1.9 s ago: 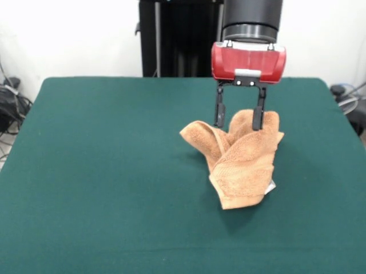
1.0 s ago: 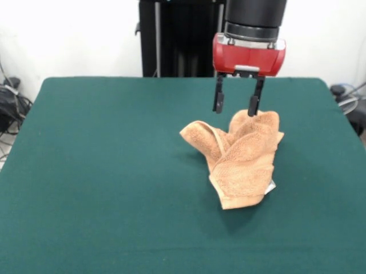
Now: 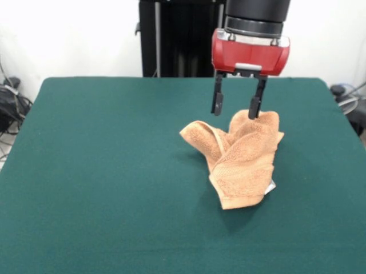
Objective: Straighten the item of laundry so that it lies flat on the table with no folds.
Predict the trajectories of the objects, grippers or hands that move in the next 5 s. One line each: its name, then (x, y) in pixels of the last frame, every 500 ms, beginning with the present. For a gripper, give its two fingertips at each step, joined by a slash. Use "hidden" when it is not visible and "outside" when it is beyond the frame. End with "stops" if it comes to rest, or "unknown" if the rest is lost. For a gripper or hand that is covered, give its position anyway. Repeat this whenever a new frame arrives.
gripper: (250, 117)/(223, 115) (230, 134)/(205, 131) (205, 149)/(182, 145) (193, 156)/(172, 153) (193, 171)/(172, 167) (195, 185)/(173, 182) (193, 192)/(170, 188) (202, 199)/(180, 197) (215, 212)/(193, 210) (214, 212)/(193, 211) (216, 213)/(195, 212)

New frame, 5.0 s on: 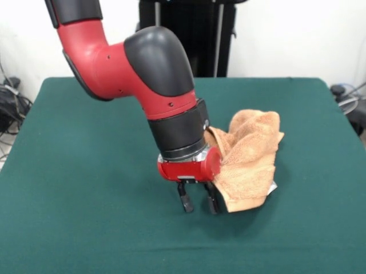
orange towel: (241, 159) (246, 158) (258, 155) (267, 159) (272, 158) (275, 159) (276, 159) stops
gripper: (216, 213)/(195, 212) (232, 215)/(211, 215) (278, 213)/(257, 215) (317, 194)/(296, 199) (327, 179)/(305, 185) (334, 169)/(311, 176) (349, 161)/(324, 169) (365, 155)/(339, 164) outside/(349, 158) (363, 153)/(336, 160) (344, 152)/(318, 158)

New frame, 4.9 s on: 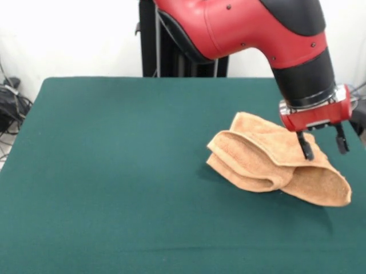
gripper: (345, 152)/(319, 158) (324, 149)/(299, 153) (303, 150)/(278, 152) (285, 157)/(260, 158) (284, 160)/(259, 161) (280, 163)/(255, 164) (279, 174)/(254, 174) (306, 186)/(279, 187) (337, 195)/(309, 196) (344, 205)/(314, 206) (350, 209)/(320, 210)

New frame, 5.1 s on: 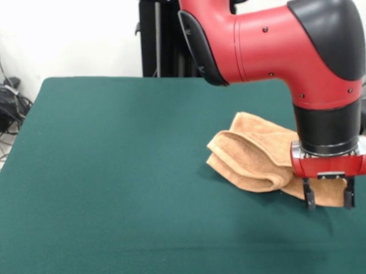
gripper: (350, 209)/(321, 210) (361, 207)/(332, 208) (354, 203)/(326, 203) (355, 199)/(328, 198) (347, 196)/(320, 196) (343, 196)/(316, 195) (343, 198)/(317, 196) (346, 201)/(319, 199) (347, 200)/(320, 198) (355, 198)/(328, 196) (363, 196)/(336, 195)

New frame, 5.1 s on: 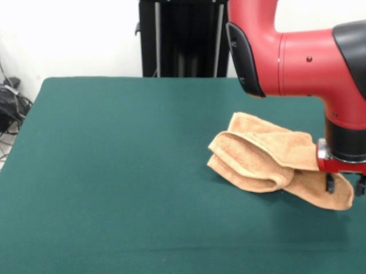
orange towel: (278, 162) (278, 163) (277, 163) (273, 161) (267, 156) (267, 143) (269, 153) (268, 153) (270, 147) (274, 134) (289, 120)
gripper: (363, 196)/(336, 195) (347, 198)/(347, 198) (342, 200)/(342, 200) (332, 201)/(332, 201) (314, 181)/(314, 181) (313, 129)/(313, 129) (297, 90)/(297, 90) (284, 75)/(284, 75) (287, 68)/(287, 68) (290, 53)/(290, 53) (320, 39)/(320, 39)

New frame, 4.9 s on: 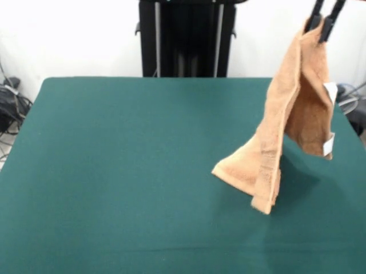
orange towel: (286, 120) (315, 114) (334, 108) (346, 113) (348, 141) (356, 161) (359, 166) (360, 165) hidden hidden hidden
gripper: (320, 39)/(320, 39) (357, 27)/(357, 27) outside outside outside outside outside outside outside outside outside

